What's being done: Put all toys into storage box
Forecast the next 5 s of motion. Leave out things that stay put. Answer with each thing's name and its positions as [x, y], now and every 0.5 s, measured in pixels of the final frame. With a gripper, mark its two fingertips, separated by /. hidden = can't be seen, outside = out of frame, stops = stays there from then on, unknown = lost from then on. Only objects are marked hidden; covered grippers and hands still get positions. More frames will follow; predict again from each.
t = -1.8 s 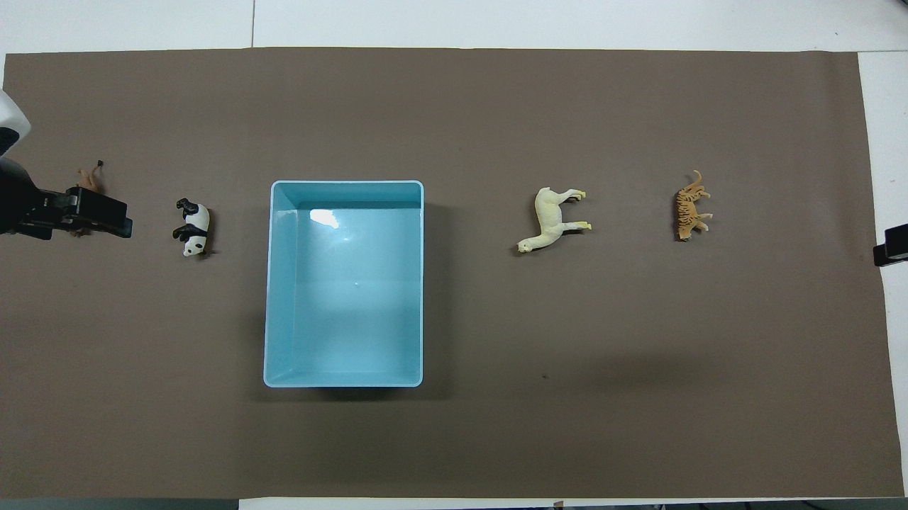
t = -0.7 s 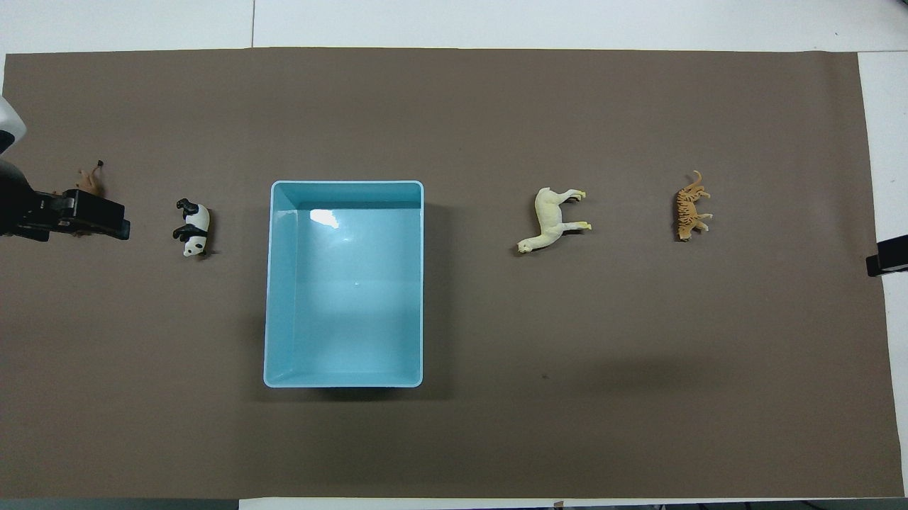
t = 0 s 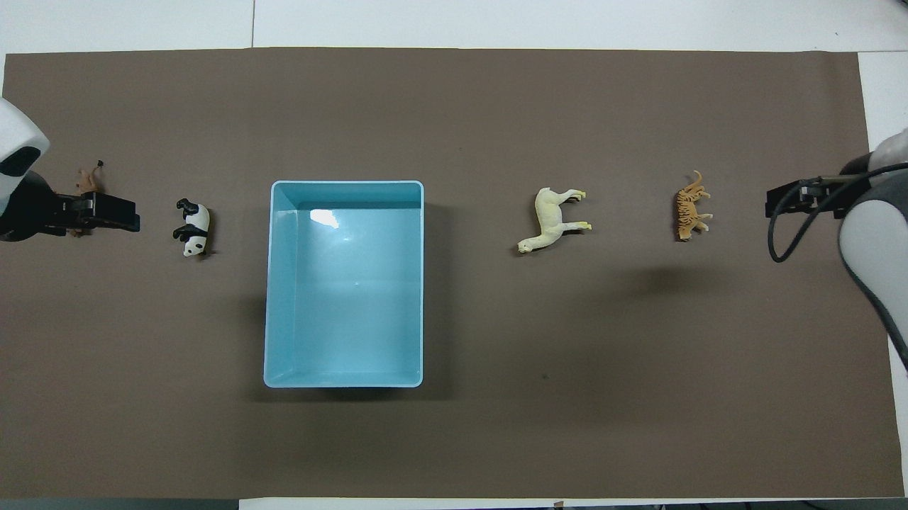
toy panda: [193, 228] [193, 228] [193, 228] [192, 229] [182, 227] [219, 220] [338, 259] [366, 273] [366, 273] hidden hidden
orange toy tiger: [691, 208] [691, 208] [691, 208] [691, 208] [692, 208] [695, 207] hidden [647, 167] [463, 173] hidden [314, 261]
robot's left gripper: [126, 222]/[56, 226] [163, 200]/[105, 204] [201, 202]/[151, 205] [203, 211]/[173, 212] [196, 208]/[169, 210] [219, 181]/[187, 189] [345, 242]/[307, 256] [249, 195]/[190, 206] [85, 171]/[26, 167] [79, 170]/[23, 165] [82, 180]/[28, 170]
robot's right gripper: [837, 210]/[772, 209] [753, 187]/[697, 185] [723, 191]/[672, 188] [715, 198]/[666, 196] [708, 208]/[665, 205] [693, 204]/[676, 203] [736, 166]/[716, 165] [678, 148]/[653, 144] [390, 182]/[368, 176] [335, 204]/[307, 194] [453, 172]/[395, 138]

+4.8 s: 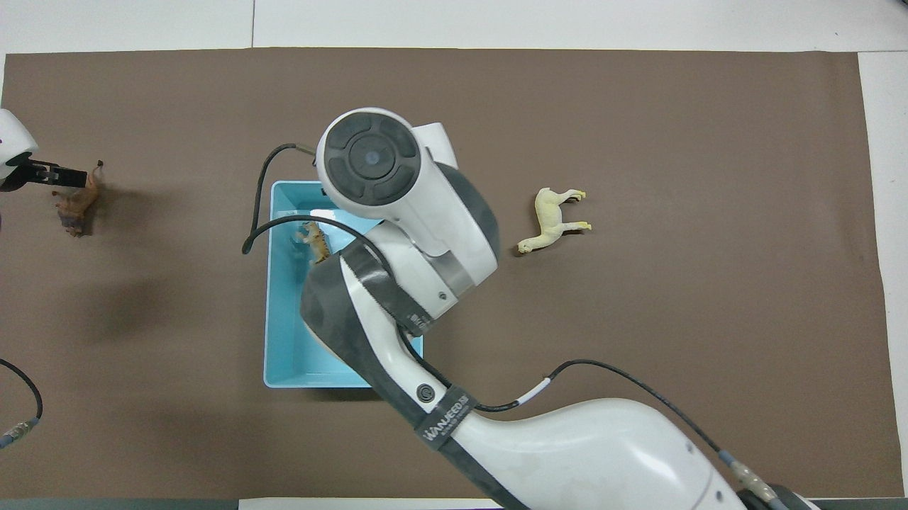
brown toy lion: [79, 204] [76, 205] [73, 205] [82, 200] [139, 201] [302, 276] [333, 300] stops
cream toy horse: [553, 220] [553, 220] [553, 220] [553, 220] [554, 220] [558, 220] hidden hidden [334, 216] [321, 237] [336, 245]
robot's left gripper: [74, 175]/[19, 165] [90, 189]/[39, 179] [90, 193]/[52, 185] [97, 180]/[77, 180] [146, 170]/[124, 177] [321, 245]/[303, 257] [330, 247]/[295, 272] [208, 204]/[146, 226] [125, 245]/[50, 251] [131, 249]/[56, 253] [125, 246]/[49, 249]
robot's right gripper: [401, 198]/[346, 170] [563, 138]/[502, 115] [580, 183]/[529, 178] [582, 196]/[533, 193] [571, 203]/[524, 200] [562, 205]/[537, 203] [572, 172]/[542, 169] [486, 170]/[450, 158] [350, 190]/[318, 177] [342, 212]/[294, 192] [450, 148]/[386, 118]

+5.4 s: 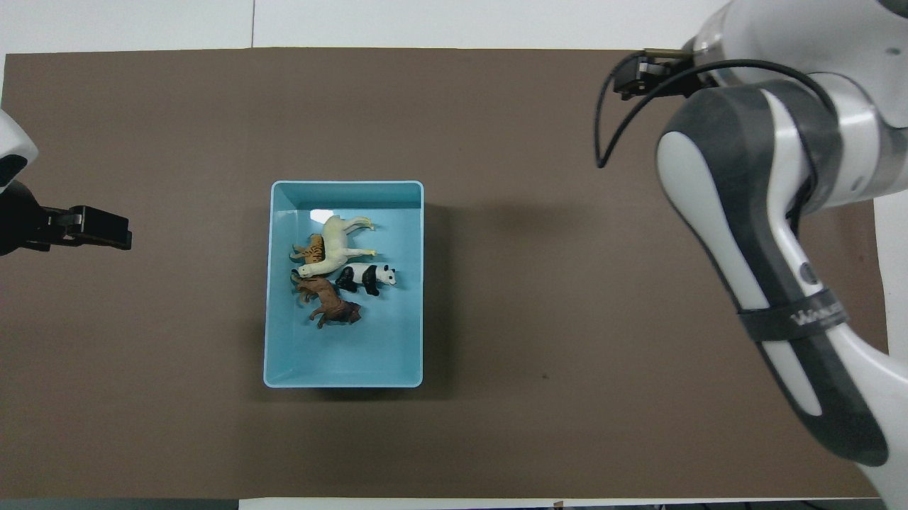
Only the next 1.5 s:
robot's right gripper: [701, 98]/[633, 91] [860, 162]/[790, 159] outside outside

